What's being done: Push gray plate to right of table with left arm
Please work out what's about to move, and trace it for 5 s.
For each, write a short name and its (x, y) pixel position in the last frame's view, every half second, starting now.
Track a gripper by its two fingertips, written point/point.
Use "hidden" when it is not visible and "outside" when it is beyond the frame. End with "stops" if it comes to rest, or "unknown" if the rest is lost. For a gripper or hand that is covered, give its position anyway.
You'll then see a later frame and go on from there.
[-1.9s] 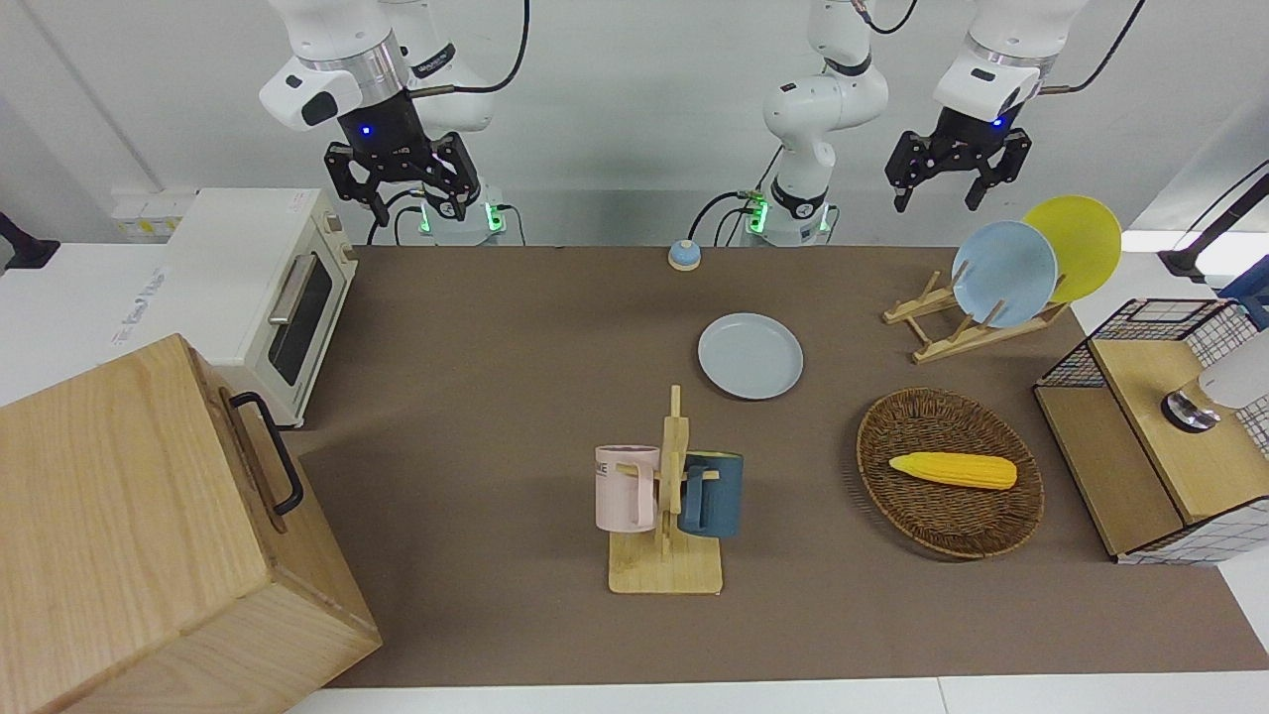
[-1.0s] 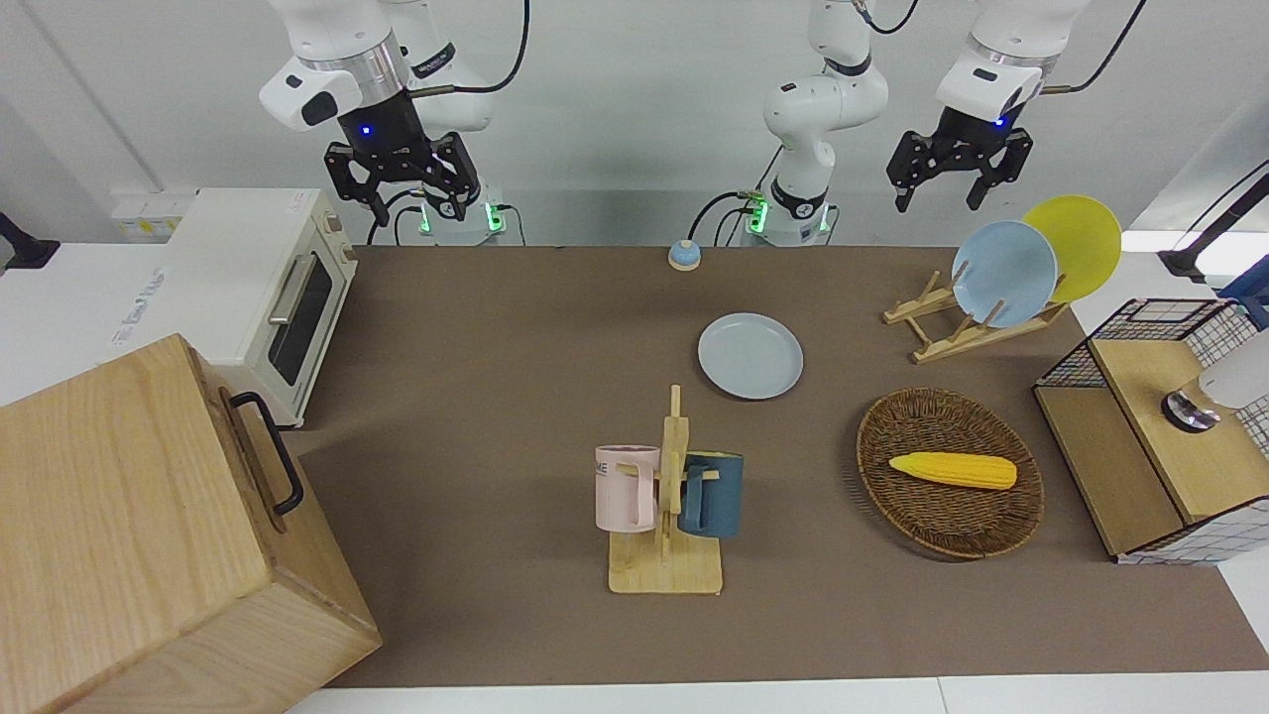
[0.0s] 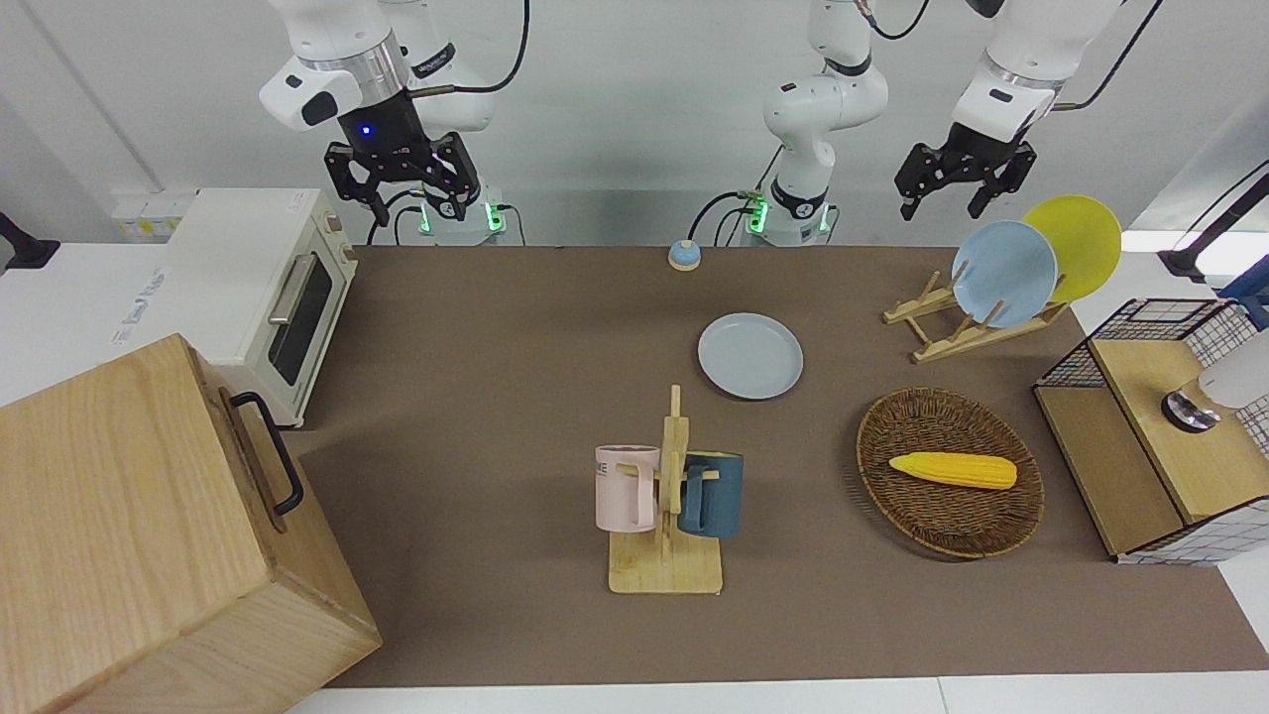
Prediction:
right gripper: (906, 218)/(976, 216) (903, 230)/(969, 228) (898, 237)/(963, 235) (890, 250)/(953, 248) (869, 278)/(930, 277) (850, 296)/(908, 296) (845, 303)/(900, 303) (820, 317)/(872, 318) (797, 330)/(844, 332) (781, 336)/(820, 338) (773, 340)/(792, 343)

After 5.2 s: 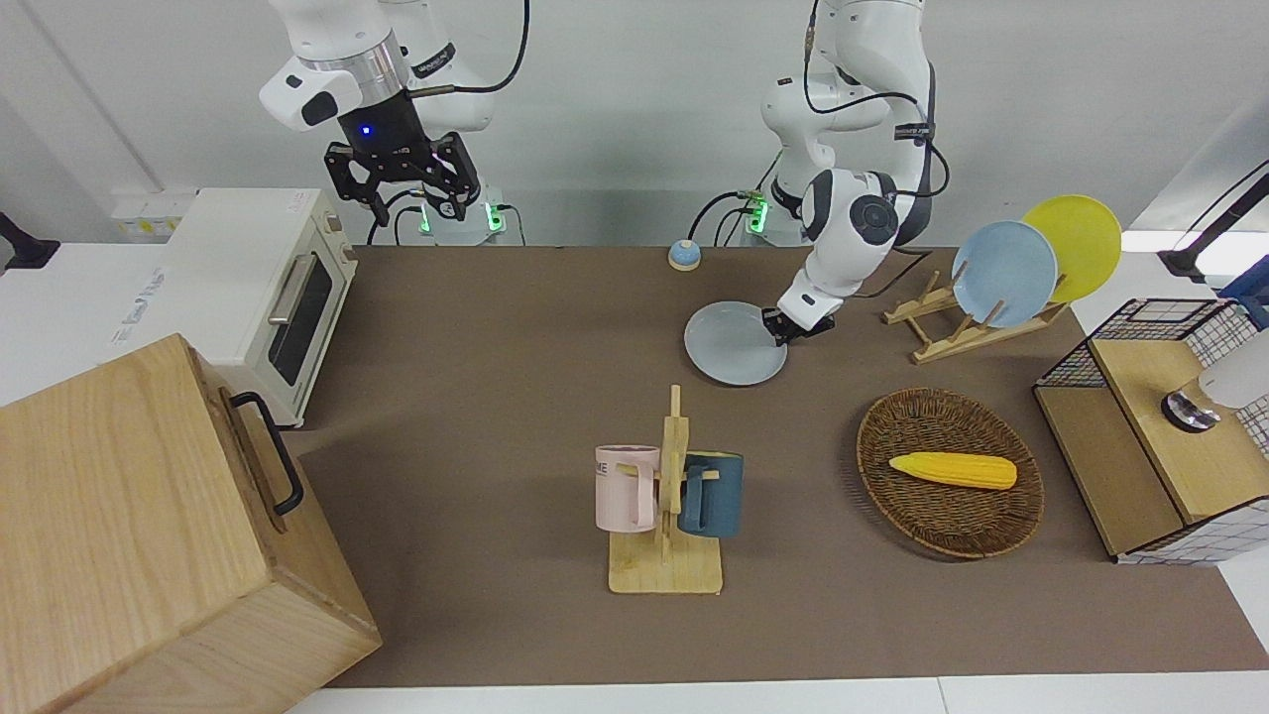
gray plate: (736, 343) (726, 343) (678, 342) (641, 342) (614, 343) (589, 340) (564, 337) (544, 341) stops
right gripper: (773, 341)/(779, 345) (764, 339)/(770, 343) (717, 336)/(723, 340) (682, 335)/(688, 339) (656, 335)/(662, 339) (631, 331)/(637, 335) (605, 328)/(611, 332) (587, 333)/(594, 337) (599, 336)/(626, 339) (655, 330)/(712, 333) (740, 313)/(801, 313)

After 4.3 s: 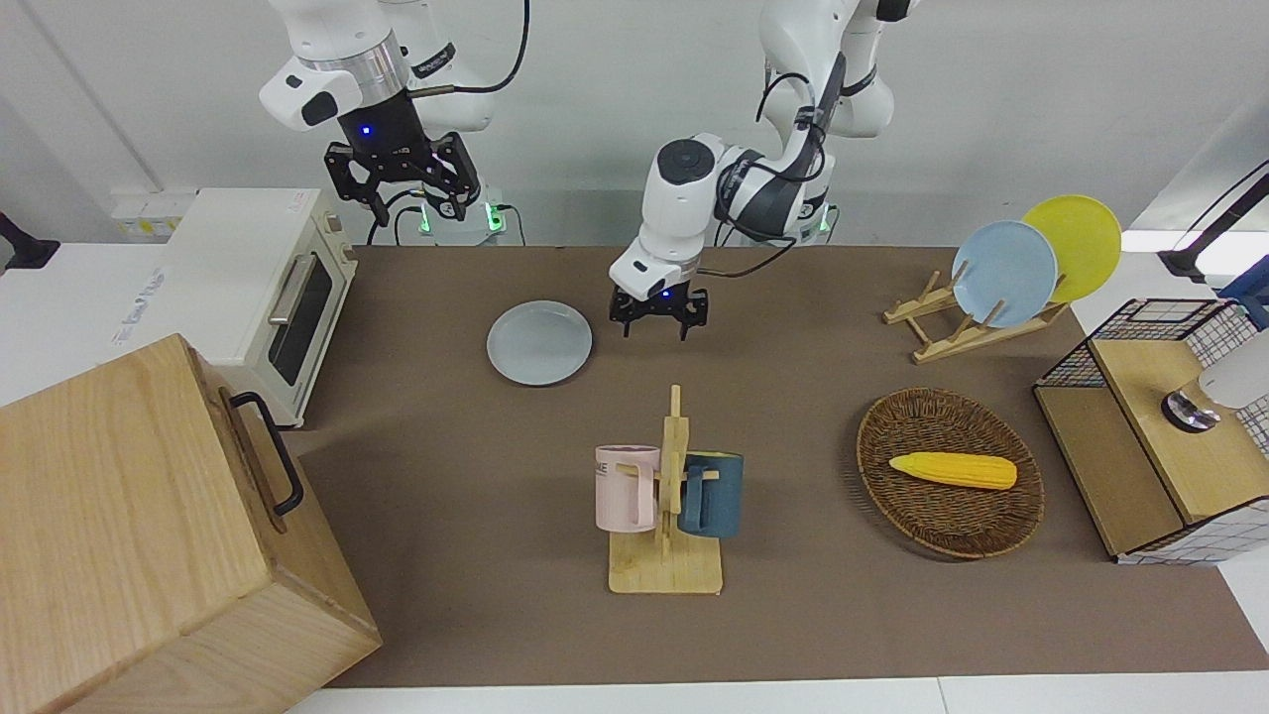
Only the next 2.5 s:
right gripper: (627, 335)/(682, 339) (712, 319)/(771, 319) (797, 302)/(861, 299) (815, 290)/(884, 288) (815, 286)/(884, 286) (826, 286)/(894, 284)

